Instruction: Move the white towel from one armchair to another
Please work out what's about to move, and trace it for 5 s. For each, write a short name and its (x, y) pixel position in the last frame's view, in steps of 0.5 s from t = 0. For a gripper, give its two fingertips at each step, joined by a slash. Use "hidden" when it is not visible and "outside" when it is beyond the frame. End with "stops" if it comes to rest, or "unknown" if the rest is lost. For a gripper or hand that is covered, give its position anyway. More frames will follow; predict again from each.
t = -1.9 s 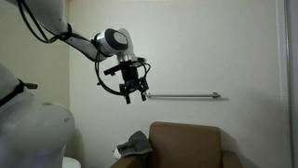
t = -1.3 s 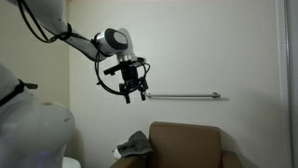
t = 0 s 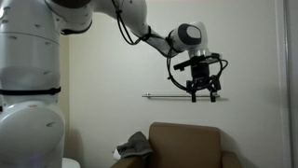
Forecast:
gripper: (213, 101)/(195, 102) (211, 100)/(194, 101) (212, 108)/(197, 105) (218, 132)/(206, 124) (226, 140)/(216, 130) (224, 148)/(216, 138) outside outside outside outside outside

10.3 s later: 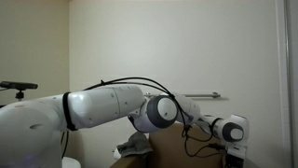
white and teal patterned towel: hidden hidden hidden hidden (228, 164) (228, 161) (229, 156) (215, 141) (195, 122) (196, 125) (163, 130)
gripper: outside outside outside outside (222, 162)/(222, 162) (219, 163)/(219, 162) (222, 137)/(222, 137) (212, 102)/(213, 102) (196, 74)/(196, 74) (190, 79)/(190, 79) (154, 97)/(154, 97)

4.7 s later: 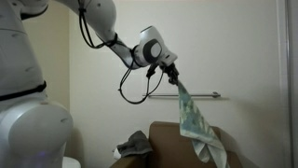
white and teal patterned towel: (201, 130) (144, 130) (139, 137) (134, 147) (132, 150) (129, 155) (126, 159) stops
gripper: (178, 86)/(178, 86) (145, 100)/(145, 100) (131, 107)/(131, 107) (118, 118)/(118, 118) (111, 125)/(111, 125) (103, 133)/(103, 132) (107, 132)/(103, 129) (121, 124)/(114, 119) (142, 119)/(135, 115) (145, 121)/(139, 118) (141, 121)/(135, 119)

